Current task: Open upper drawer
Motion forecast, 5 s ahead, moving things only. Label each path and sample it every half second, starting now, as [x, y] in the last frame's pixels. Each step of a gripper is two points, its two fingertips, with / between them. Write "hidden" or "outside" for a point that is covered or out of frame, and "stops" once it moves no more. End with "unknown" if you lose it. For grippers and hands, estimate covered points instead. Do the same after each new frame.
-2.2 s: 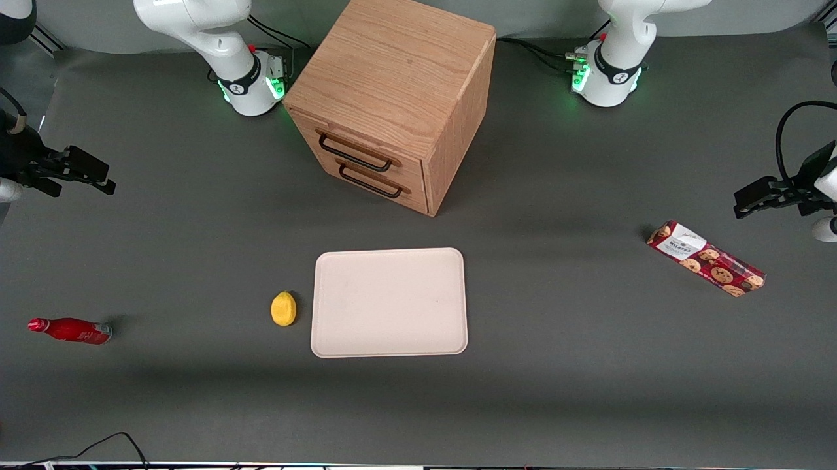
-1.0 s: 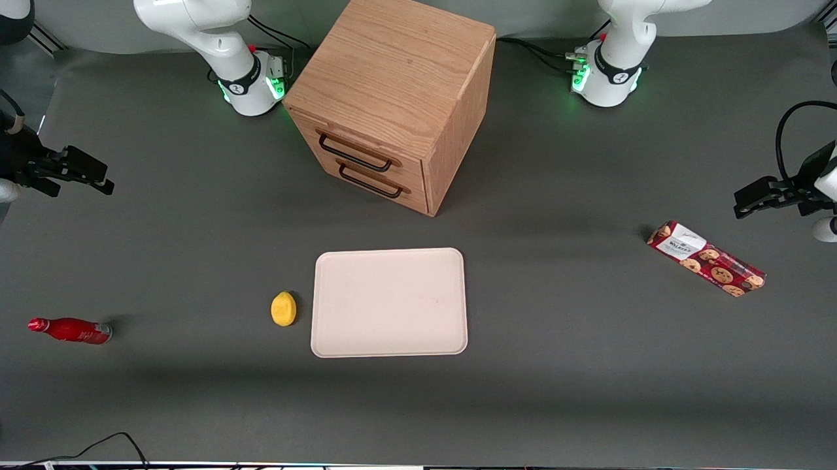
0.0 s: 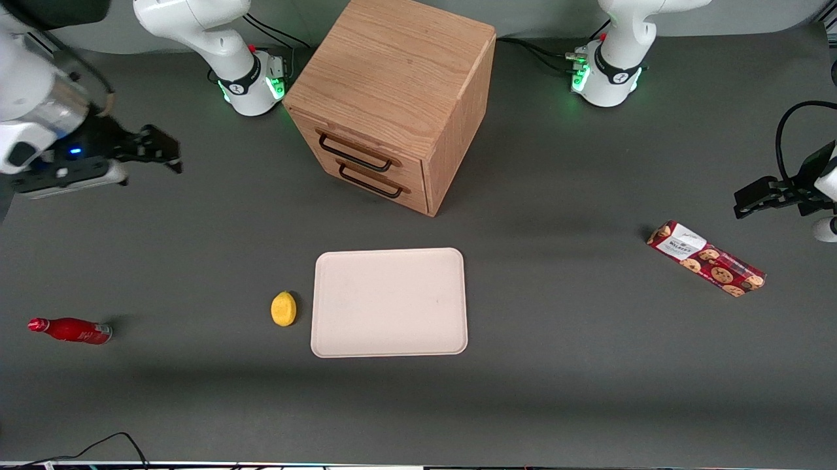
gripper: [128, 181]/[178, 170] [224, 155]/[269, 131] [274, 145]/[315, 117] [290, 158]/[324, 124] [310, 168]/[340, 133] [321, 183]/[348, 149] [319, 186]/[344, 151] [327, 183]/[348, 148] [331, 184]/[350, 149] [332, 186]/[351, 150] [334, 191]/[353, 157]

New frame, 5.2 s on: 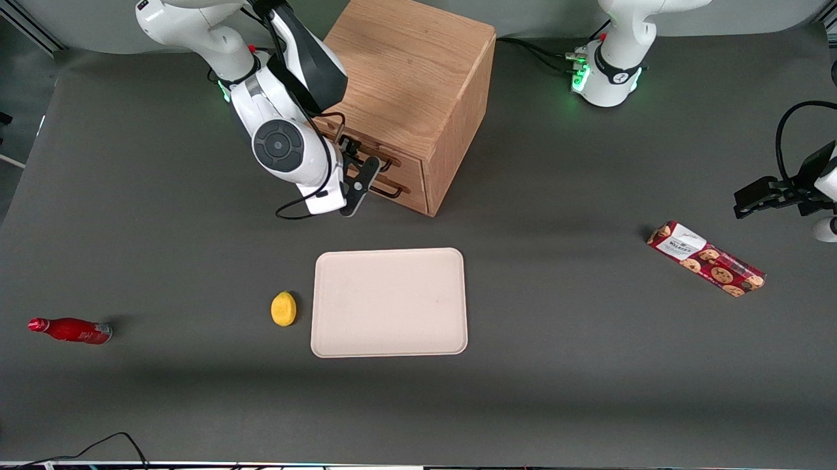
upper wooden drawer with black handle: [388, 99] [388, 99] [384, 107] [379, 115] [373, 125] [368, 135] [364, 144] [359, 151] [354, 158] [350, 166] [345, 174]
gripper: [335, 191]/[354, 157] [337, 193]/[356, 159] [333, 199]/[353, 166] [327, 211]/[347, 178] [322, 222]/[341, 189] [316, 234]/[335, 200] [312, 242]/[331, 208] [308, 251]/[326, 217] [303, 260]/[321, 225] [296, 268]/[314, 233] [291, 274]/[308, 239]

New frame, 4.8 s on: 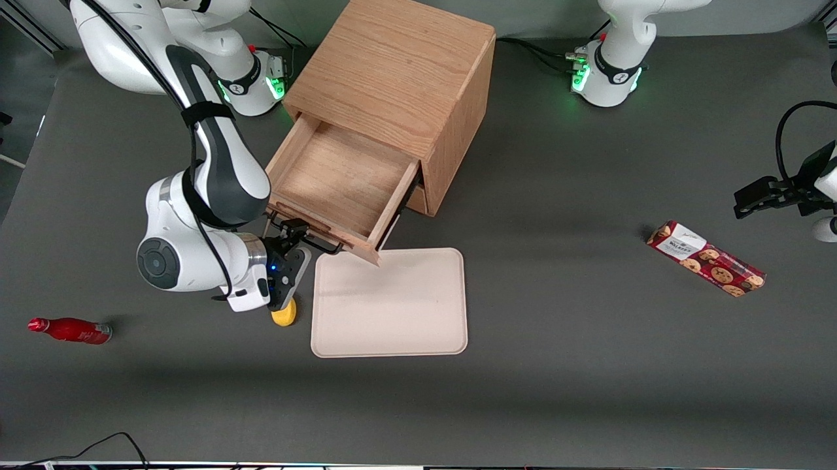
upper wooden drawer with black handle: [347, 171] [343, 178] [341, 182] [342, 181] [342, 180] [341, 182] [339, 185] [337, 189] [333, 196] stops
gripper: [293, 272]/[311, 237] [285, 277]/[302, 242] [280, 278]/[296, 243] [284, 281]/[300, 245] [298, 283]/[313, 247] [301, 289]/[315, 253] [298, 293]/[313, 257] [295, 296]/[311, 260] [288, 303]/[304, 267] stops

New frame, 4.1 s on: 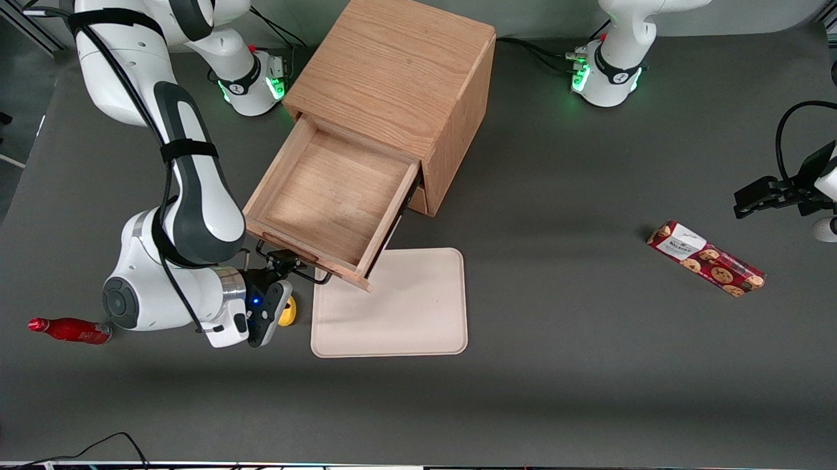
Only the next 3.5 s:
gripper: [288, 303]/[304, 267] [285, 304]/[301, 268] [283, 304]/[299, 269] [256, 314]/[275, 273] [202, 266]/[239, 234] [159, 237]/[209, 217] [138, 197]/[187, 181] [99, 193]/[148, 185]

